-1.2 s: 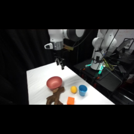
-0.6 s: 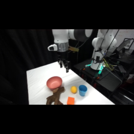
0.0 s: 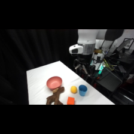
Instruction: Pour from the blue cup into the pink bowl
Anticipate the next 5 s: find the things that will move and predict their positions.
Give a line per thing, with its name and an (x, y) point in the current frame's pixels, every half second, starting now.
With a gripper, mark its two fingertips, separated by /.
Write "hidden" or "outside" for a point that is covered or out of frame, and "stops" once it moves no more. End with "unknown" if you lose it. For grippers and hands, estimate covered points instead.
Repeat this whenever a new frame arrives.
blue cup: (83, 90) (83, 90) (83, 90) (83, 90) (83, 90) (83, 90) (81, 84) (74, 78) (64, 75) (60, 74) (59, 74)
gripper: (77, 72)/(87, 77) (85, 79)/(96, 85) (85, 85)/(95, 91) (84, 89)/(93, 95) (84, 93)/(89, 97) (86, 94)/(86, 95) (85, 86)/(85, 86) (78, 80)/(78, 80) (68, 76)/(68, 76) (62, 72)/(62, 72) (64, 71)/(64, 71)

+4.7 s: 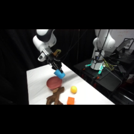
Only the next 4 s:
blue cup: (60, 74) (59, 74) (58, 74) (61, 73) (66, 72) (69, 73) (70, 76) (70, 79) (70, 80)
gripper: (62, 73)/(63, 72) (64, 70)/(64, 70) (60, 72)/(61, 72) (62, 72)/(63, 72) (69, 72)/(69, 72) (70, 75)/(70, 75) (72, 78)/(72, 78) (70, 81)/(70, 82) (70, 81)/(70, 83)

